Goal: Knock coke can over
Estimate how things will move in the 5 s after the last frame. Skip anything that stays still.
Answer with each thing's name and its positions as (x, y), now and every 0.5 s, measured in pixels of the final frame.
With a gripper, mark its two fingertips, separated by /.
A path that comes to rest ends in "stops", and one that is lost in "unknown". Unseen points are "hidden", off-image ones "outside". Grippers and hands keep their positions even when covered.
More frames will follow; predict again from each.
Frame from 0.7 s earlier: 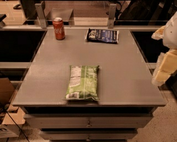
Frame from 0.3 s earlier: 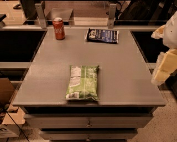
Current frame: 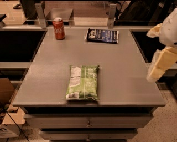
robot gripper: (150, 79)/(148, 34) (142, 74)/(140, 33) (131, 70)/(132, 31) (115, 62)/(121, 25) (96, 49)/(105, 15) (81, 41)/(92, 9) (74, 37)/(85, 8) (65, 37)/(79, 9) (58, 36)/(74, 12) (54, 35)/(72, 16) (52, 36)/(71, 21)

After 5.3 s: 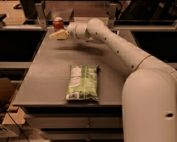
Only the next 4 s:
red coke can: (59, 29) (58, 29) (57, 30) (60, 26) (63, 22) (66, 28) (69, 34) (68, 45) (68, 57)
robot gripper: (51, 37)/(69, 24) (49, 36)/(63, 27) (50, 33)/(54, 28) (54, 30)/(59, 25) (59, 27)/(63, 21) (63, 34)/(66, 26) (68, 40)/(69, 31) (71, 51)/(71, 39) (75, 61)/(74, 46)

